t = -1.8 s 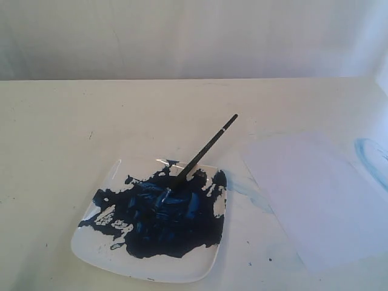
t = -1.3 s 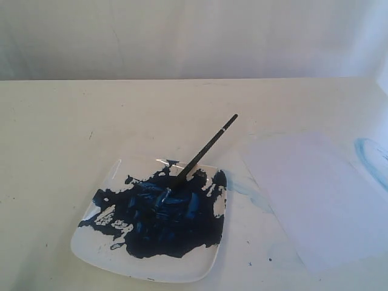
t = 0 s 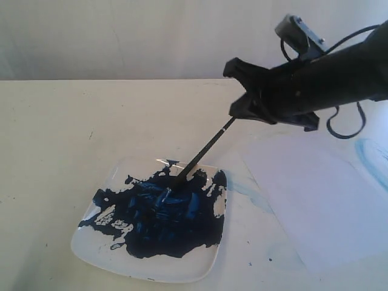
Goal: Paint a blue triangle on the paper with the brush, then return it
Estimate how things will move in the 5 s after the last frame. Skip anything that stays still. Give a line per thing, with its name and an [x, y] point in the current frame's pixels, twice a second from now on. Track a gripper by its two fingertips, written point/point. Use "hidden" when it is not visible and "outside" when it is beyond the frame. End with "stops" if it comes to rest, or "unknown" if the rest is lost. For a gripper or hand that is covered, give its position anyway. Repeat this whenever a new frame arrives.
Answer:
black paintbrush: [193, 164] [193, 164] [193, 164] [193, 164] [193, 164] [193, 164] [193, 164] [193, 164] [193, 163] [195, 134] [199, 95]
robot's right gripper: [233, 112]/[233, 112] [222, 120]/[222, 121] [211, 133]/[227, 153] [209, 131]/[223, 152] [205, 133]/[218, 153] [209, 131]/[221, 151] [196, 131]/[209, 151] [203, 133]/[212, 147] [210, 136]/[213, 142] [211, 119]/[214, 122] [200, 7]/[205, 8]

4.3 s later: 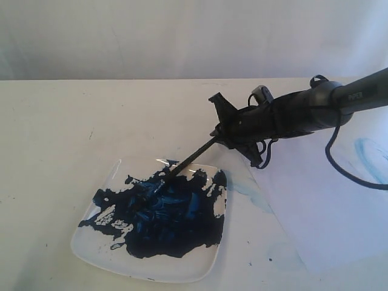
black paintbrush: [190, 159] [201, 96] [196, 93] [184, 93] [173, 94] [161, 95] [160, 95] [159, 96] [155, 89] [150, 56] [167, 28]
robot's right gripper: [212, 136]/[214, 140] [206, 55]/[210, 58] [174, 21]/[180, 20] [148, 57]/[154, 55] [139, 22]/[144, 21] [129, 46]/[133, 43] [144, 108]/[148, 105] [138, 79]/[141, 76] [127, 13]/[132, 13] outside outside

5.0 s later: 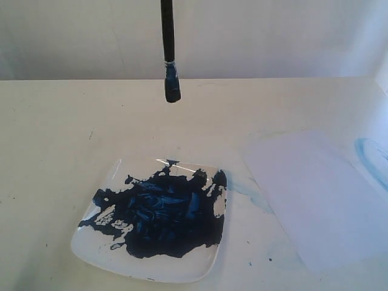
black paintbrush: [167, 28] [195, 47] [194, 42] [288, 43] [354, 72] [362, 86] [365, 95] [376, 106] [377, 115] [385, 145] [377, 125]
robot's left gripper: outside outside outside outside outside outside outside outside [30, 44]/[32, 43] [236, 117]/[238, 118] [271, 128]/[273, 128]

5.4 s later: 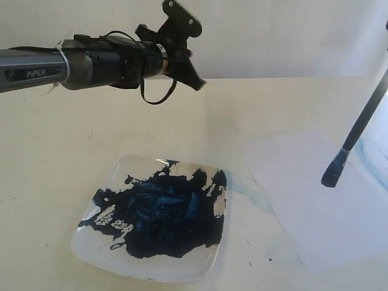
black paintbrush: [370, 109] [367, 104] [377, 114] [375, 111] [371, 112] [365, 106] [358, 100] [352, 95] [345, 96] [343, 99] [345, 103]
robot's left gripper: [202, 55]/[204, 56] [181, 116]/[183, 117] [271, 150]/[272, 151] [277, 159]/[279, 160] [274, 170]/[275, 172] stops
robot's right gripper: outside [385, 22]/outside outside outside [386, 41]/outside [377, 53]/[383, 54] [374, 40]/[379, 42] [373, 44]/[378, 45] [349, 54]/[355, 54] [344, 59]/[350, 60] [345, 66]/[350, 66]

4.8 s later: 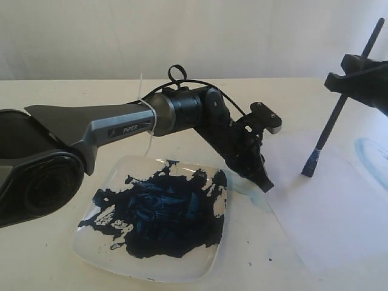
black paintbrush: [341, 102] [350, 105] [365, 110] [377, 116] [385, 106] [364, 88] [343, 79] [351, 88] [349, 86] [335, 90] [324, 104]
robot's right gripper: [345, 62]/[350, 63] [352, 66]/[357, 67] [364, 72]/[370, 72] [376, 73]/[383, 73] outside [360, 31]/[366, 31] [347, 22]/[351, 21] [353, 39]/[355, 39] [341, 41]/[345, 41] [349, 35]/[354, 36] [308, 66]/[312, 64]

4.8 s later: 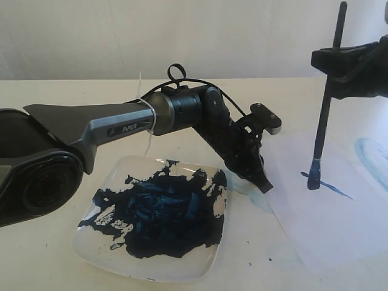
black paintbrush: [327, 99] [319, 113] [316, 117] [323, 113] [334, 105] [343, 101] [335, 112] [322, 119] [322, 122] [334, 122] [346, 120]
robot's right gripper: [315, 59]/[319, 57] [307, 74]/[310, 72] [305, 78]/[308, 76] [305, 78]/[308, 76] [310, 70]/[314, 68] [337, 70]/[340, 68] [320, 72]/[322, 70] [312, 82]/[315, 80] [311, 83]/[314, 82] [325, 82]/[328, 81] [340, 80]/[343, 79]

